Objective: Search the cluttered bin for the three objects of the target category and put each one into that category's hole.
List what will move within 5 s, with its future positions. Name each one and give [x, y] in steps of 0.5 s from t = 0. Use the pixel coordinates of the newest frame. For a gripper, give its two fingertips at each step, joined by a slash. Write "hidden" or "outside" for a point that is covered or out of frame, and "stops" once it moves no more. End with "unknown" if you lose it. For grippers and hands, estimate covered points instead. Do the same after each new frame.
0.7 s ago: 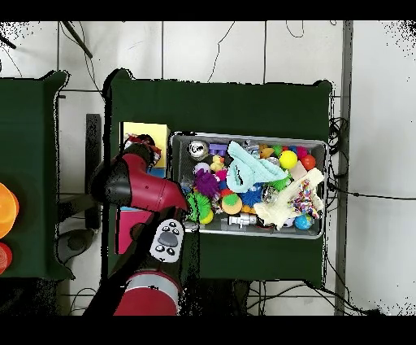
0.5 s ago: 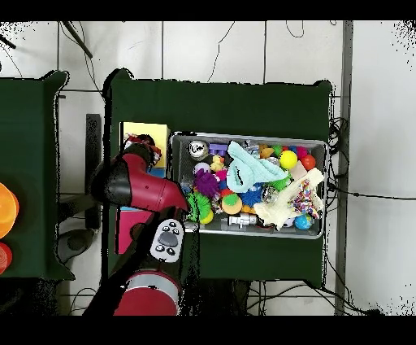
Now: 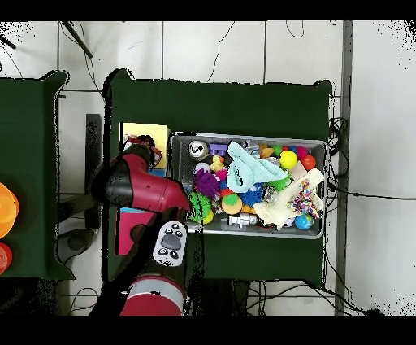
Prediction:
gripper: [148, 136]/[157, 140] [144, 145]/[154, 149] [158, 160]/[171, 164] [162, 165]/[175, 169] [161, 166]/[175, 169] [161, 171]/[164, 171] [159, 174]/[159, 174] [157, 173]/[157, 173] [153, 173]/[153, 173] [150, 169]/[150, 169] [146, 166]/[146, 166]

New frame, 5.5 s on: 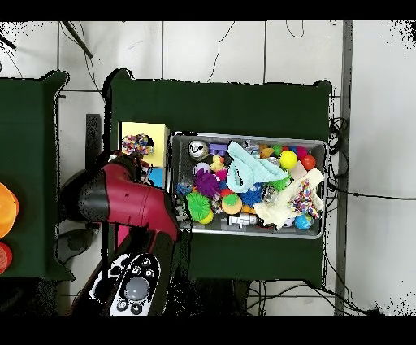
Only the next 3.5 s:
gripper: [143, 153]/[143, 153] [142, 147]/[142, 147] [148, 149]/[148, 149] [153, 143]/[153, 143] [154, 142]/[154, 142] [154, 142]/[154, 142] [150, 137]/[150, 137] [145, 134]/[145, 134]

